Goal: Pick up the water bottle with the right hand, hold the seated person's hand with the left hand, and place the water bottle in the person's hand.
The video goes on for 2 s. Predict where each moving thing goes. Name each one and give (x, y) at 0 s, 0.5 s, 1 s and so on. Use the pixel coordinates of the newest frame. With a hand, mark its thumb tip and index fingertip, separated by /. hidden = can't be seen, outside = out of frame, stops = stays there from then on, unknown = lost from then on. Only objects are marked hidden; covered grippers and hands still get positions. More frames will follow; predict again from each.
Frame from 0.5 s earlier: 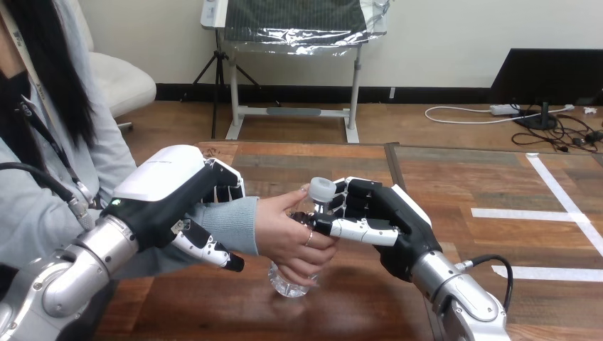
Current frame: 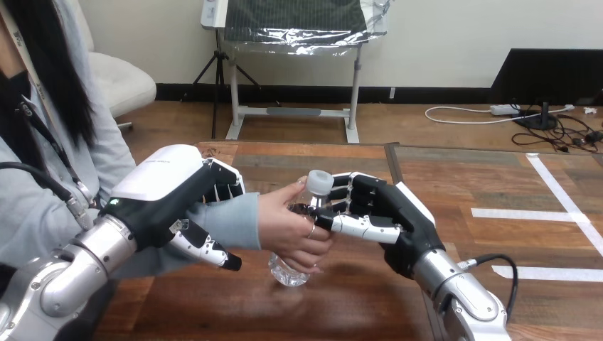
clear plastic water bottle: (301, 232) (303, 226) (307, 220) (303, 226) (299, 237)
left robot hand: (236, 265)/(239, 196) (236, 265)/(242, 194) (243, 265)/(254, 192) (255, 267)/(276, 176) (256, 270)/(277, 163)
right robot hand: (305, 215)/(320, 186) (309, 209)/(323, 177) (311, 199)/(329, 167) (334, 191)/(342, 155) (341, 186)/(349, 152)
person's hand: (304, 181)/(334, 232) (307, 177)/(336, 228) (309, 171)/(342, 221) (306, 176)/(340, 217) (296, 190)/(333, 224)

